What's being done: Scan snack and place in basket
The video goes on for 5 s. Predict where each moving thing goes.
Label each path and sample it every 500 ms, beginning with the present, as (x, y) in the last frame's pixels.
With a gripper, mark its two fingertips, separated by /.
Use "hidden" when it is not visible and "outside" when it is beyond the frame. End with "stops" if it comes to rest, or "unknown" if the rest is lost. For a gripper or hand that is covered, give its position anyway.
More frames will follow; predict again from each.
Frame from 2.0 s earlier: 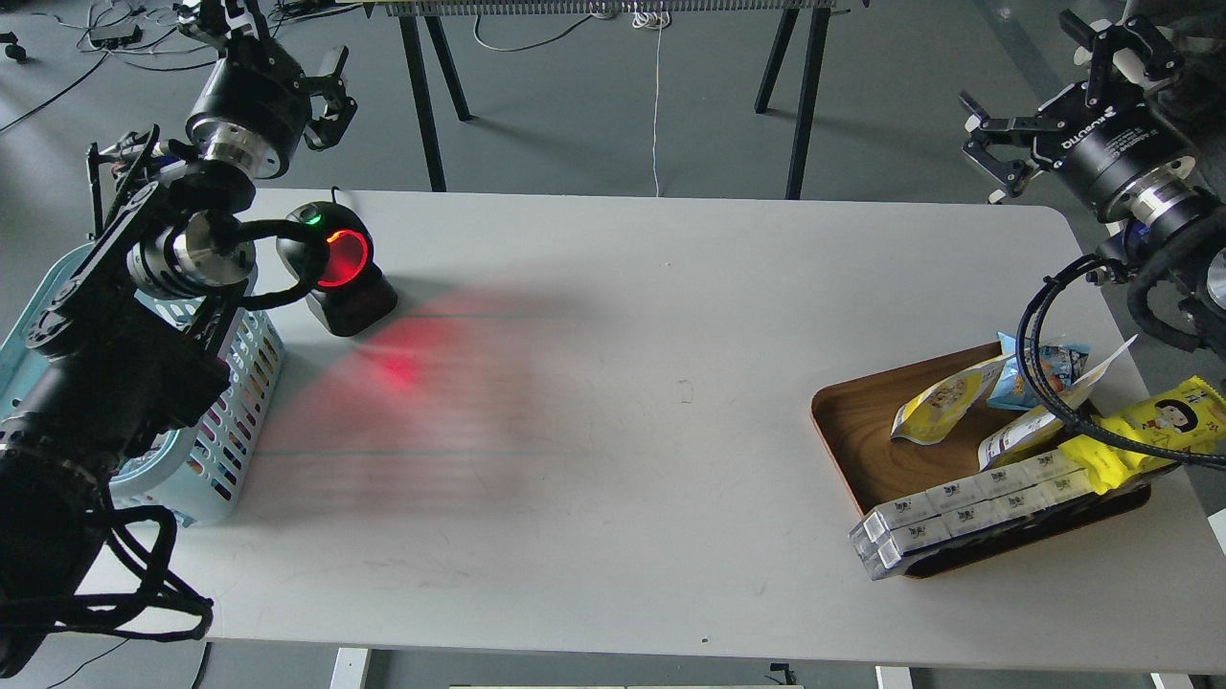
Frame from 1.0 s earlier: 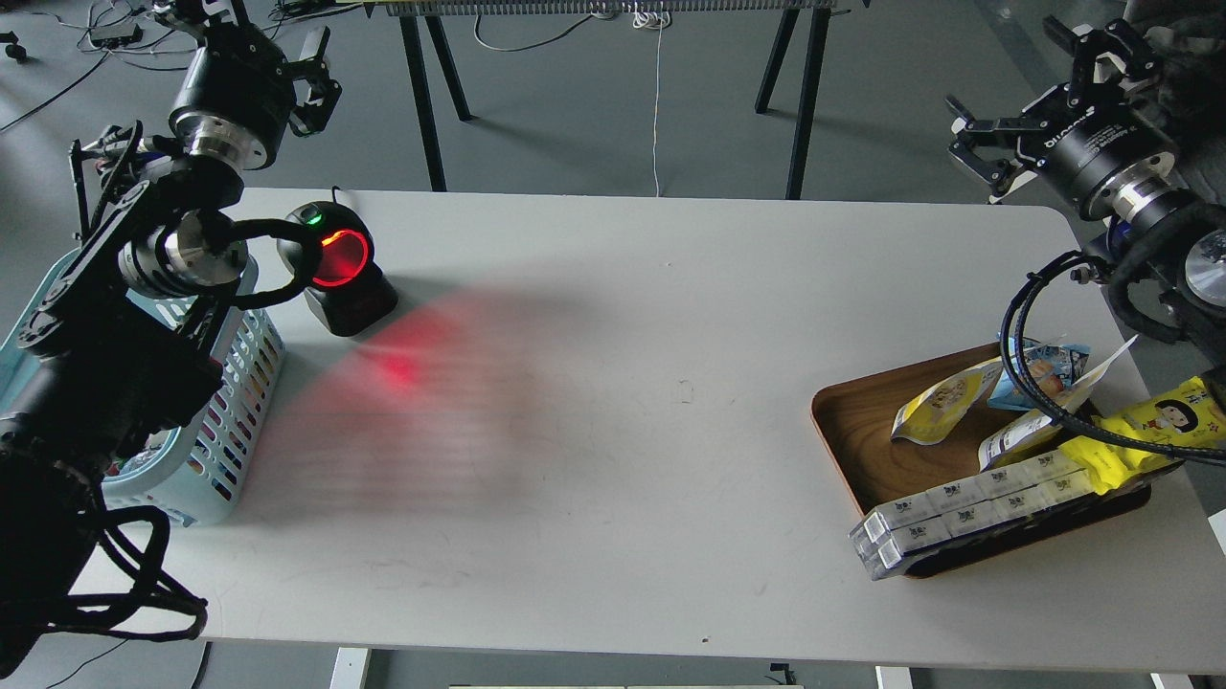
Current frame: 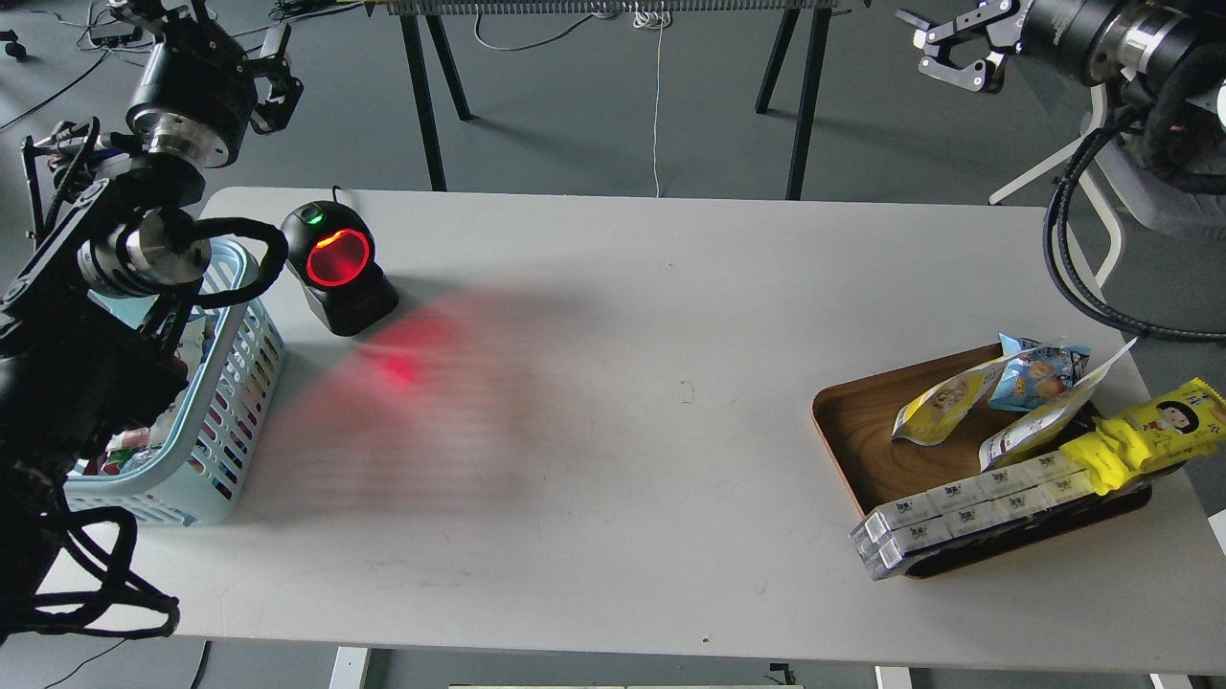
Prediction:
yellow and white snack pouch: (948, 400) (948, 400) (948, 400) (948, 400) (948, 400) (948, 400) (946, 400) (930, 329) (833, 189) (731, 226) (649, 263)
robot's left gripper: outside/(291, 51) outside/(286, 47) outside/(289, 49) outside/(288, 50) outside/(289, 50) outside/(290, 51) outside/(287, 51) outside/(288, 57) outside/(279, 54) outside/(256, 52) outside/(257, 51)
robot's right gripper: outside/(907, 18) (976, 60)/(997, 173) (1077, 219)/(1099, 324) (1000, 287)/(1029, 383) (990, 316)/(1015, 401) (979, 364)/(990, 394) (983, 381)/(983, 381) (975, 278)/(975, 278) (877, 149)/(877, 149) (689, 205)/(689, 205) (623, 247)/(623, 247)

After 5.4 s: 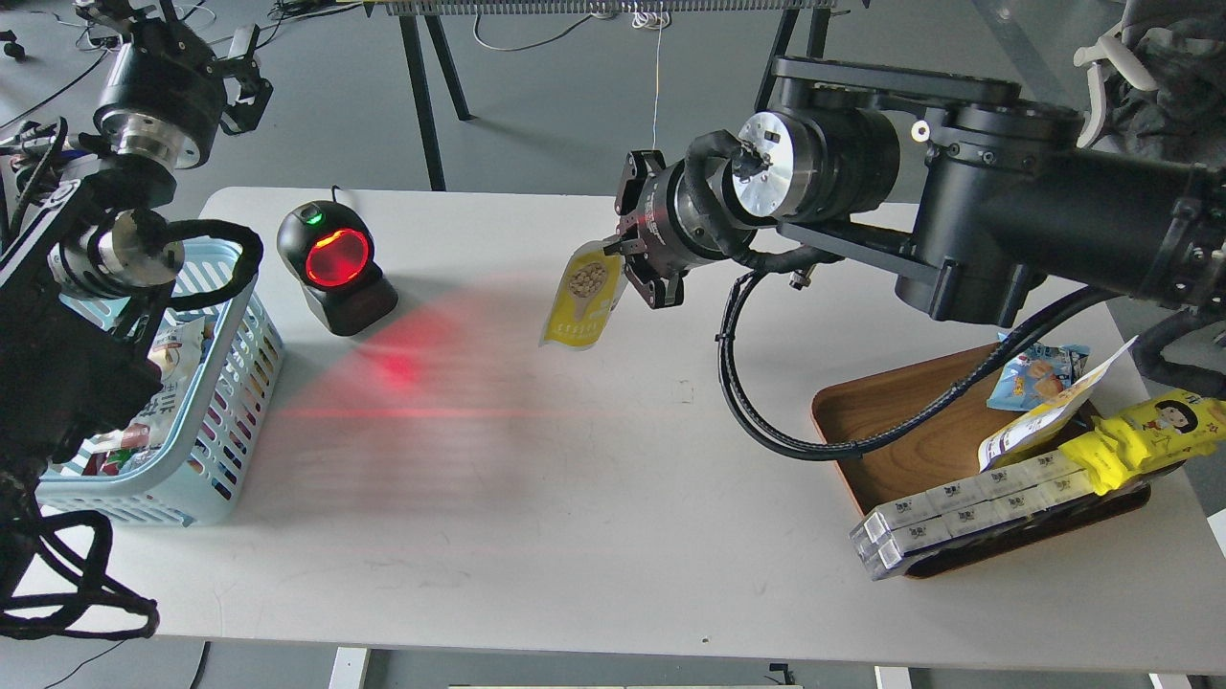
yellow and white snack pouch: (588, 291) (546, 327) (572, 352) (585, 354) stops
robot's left gripper: outside/(259, 52) outside/(262, 53) outside/(266, 53) outside/(269, 55) outside/(262, 47) outside outside (374, 150)/(299, 100) (603, 286)/(543, 215) (614, 330)/(563, 270) (582, 318)/(581, 317)
robot's right gripper: (618, 254)/(618, 254) (575, 286)/(575, 286) (592, 326)/(592, 326) (600, 291)/(620, 353) (628, 160)/(641, 255) (871, 3)/(826, 104) outside/(922, 54) (994, 33)/(911, 105) (1011, 53)/(929, 123) (1007, 63)/(926, 131) (1006, 64)/(924, 132)

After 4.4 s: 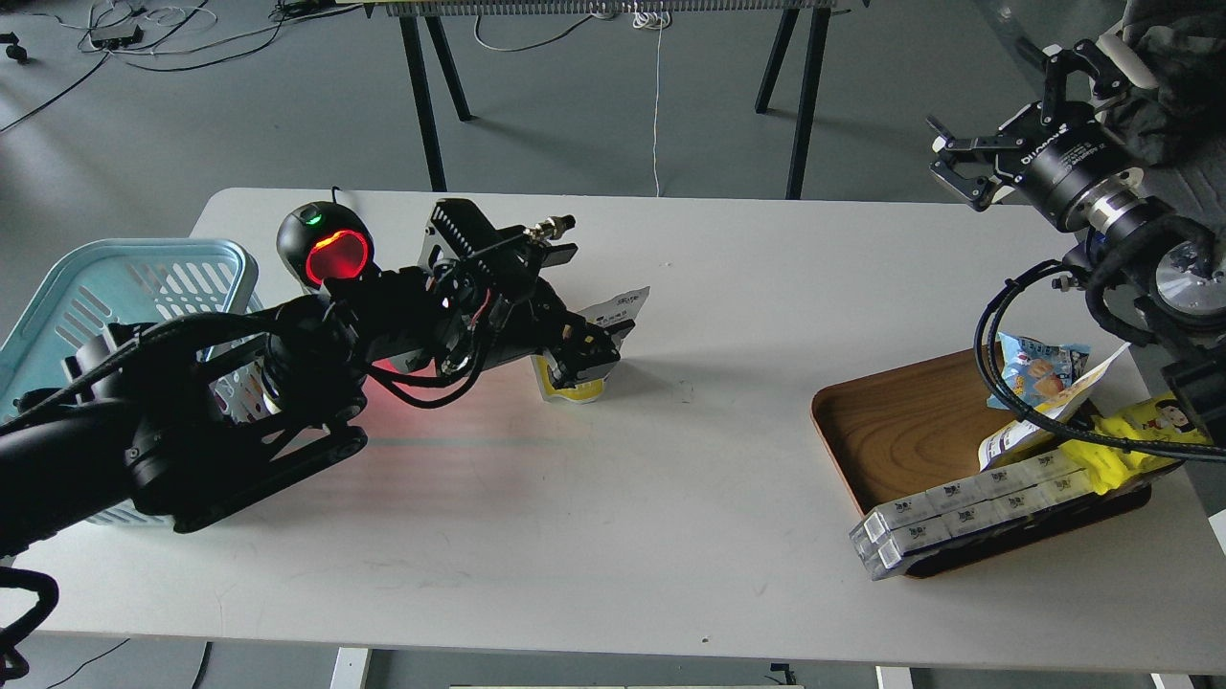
yellow and white snack pouch: (582, 348) (582, 348) (589, 344) (550, 241) (457, 225) (433, 246) (432, 268) (427, 287) (425, 257) (214, 120) (86, 221)
robot's left gripper: (614, 326)/(561, 263) (588, 320)/(582, 314) (579, 315)/(579, 315) (536, 209)/(536, 209) (407, 156)/(407, 156) (402, 240)/(402, 240) (403, 232)/(403, 232) (399, 269)/(399, 269) (416, 235)/(416, 235) (172, 36)/(172, 36) outside

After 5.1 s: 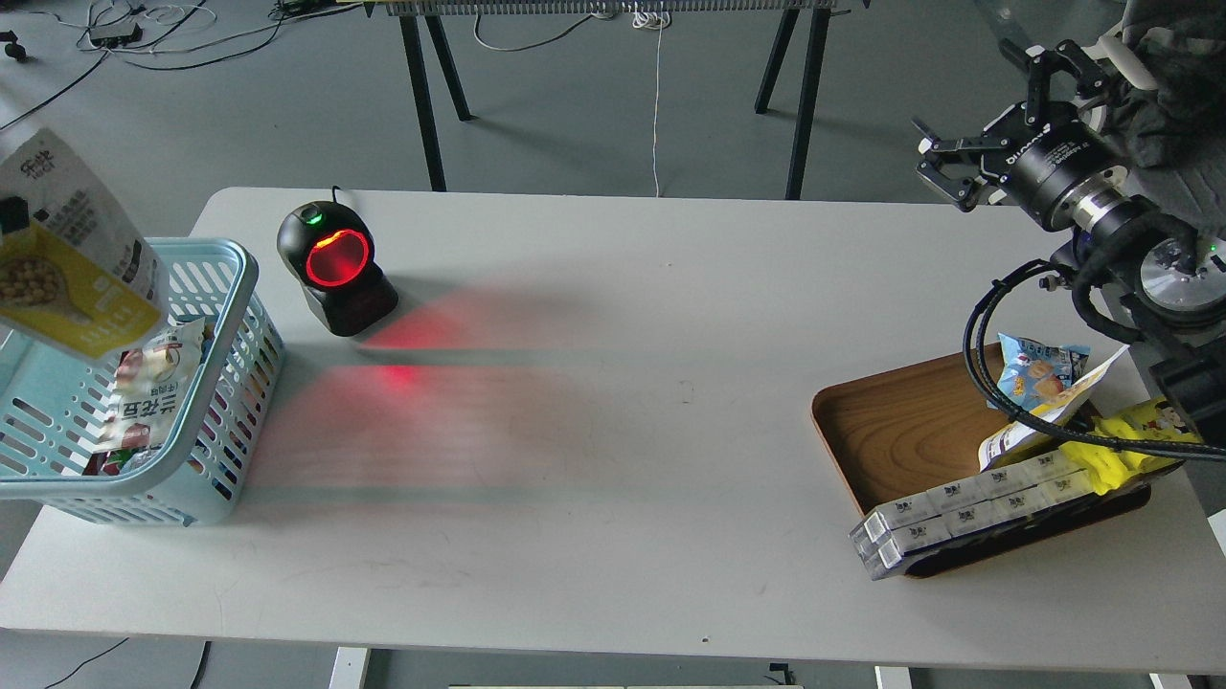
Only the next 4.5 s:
yellow and white snack pouch: (67, 258) (92, 353) (145, 380) (183, 379) stops
robot's left gripper: outside (24, 330)/(24, 329) (56, 353)/outside outside outside outside outside outside outside outside
robot's right gripper: (992, 60)/(913, 129) (983, 66)/(906, 135) (976, 64)/(899, 133) (962, 38)/(884, 111) (958, 25)/(879, 100) (965, 16)/(886, 92) (966, 19)/(886, 94) (958, 17)/(879, 93) outside/(890, 75) outside/(905, 53)

